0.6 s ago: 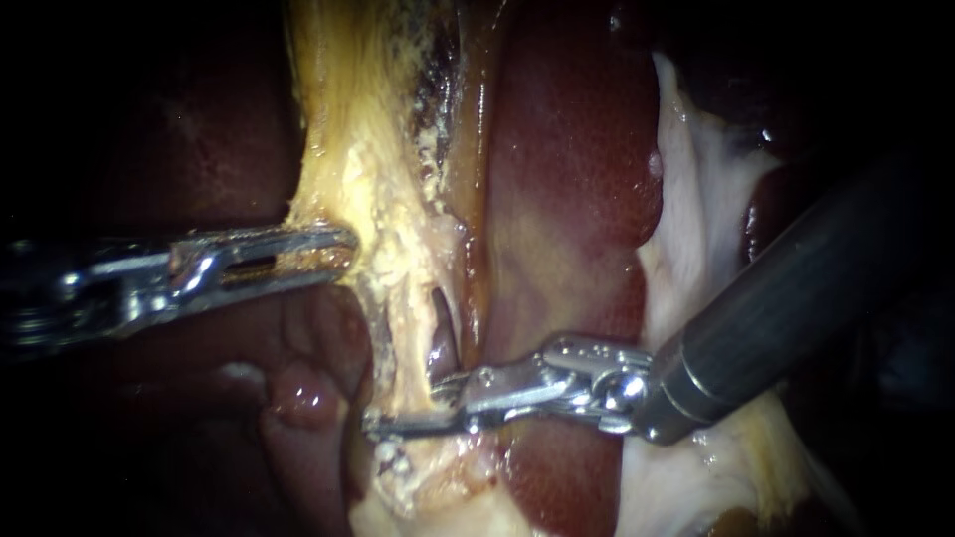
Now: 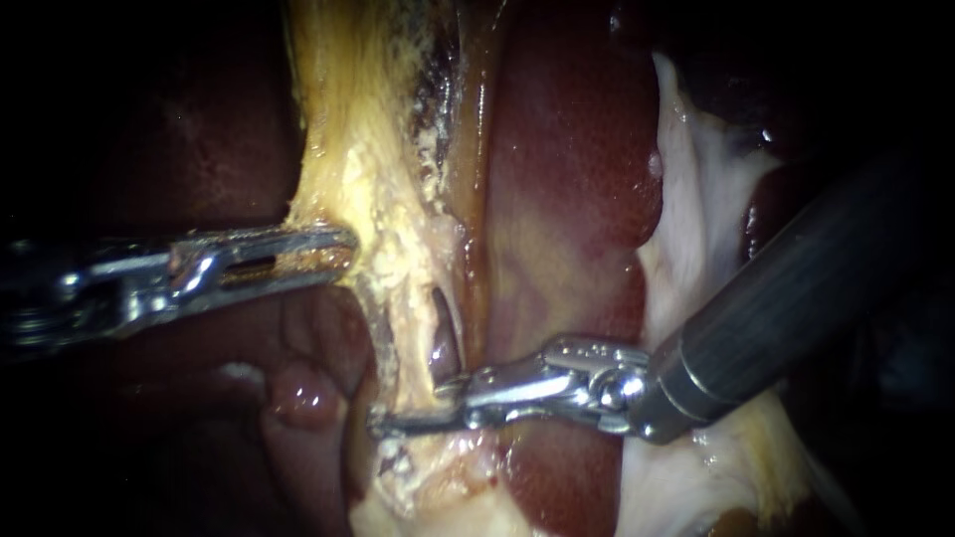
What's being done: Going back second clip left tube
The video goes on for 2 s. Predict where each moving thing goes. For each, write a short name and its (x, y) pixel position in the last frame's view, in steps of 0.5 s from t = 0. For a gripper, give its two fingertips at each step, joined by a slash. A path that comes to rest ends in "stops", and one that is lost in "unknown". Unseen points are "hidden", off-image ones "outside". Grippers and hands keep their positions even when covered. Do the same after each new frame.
yellow gallbladder with tubes: (391, 203) (391, 200) (391, 200) (398, 198) (423, 197)
white surgical clip: (418, 419) (424, 395) (422, 394) (427, 395) (437, 394)
left gripper: (352, 234)/(349, 270) (349, 234)/(346, 270) (349, 234)/(346, 270) (364, 231)/(361, 265) (404, 227)/(402, 259)
right gripper: (376, 412)/(372, 427) (457, 357)/(460, 424) (531, 270)/(539, 367) (560, 251)/(569, 351) (560, 253)/(569, 354)

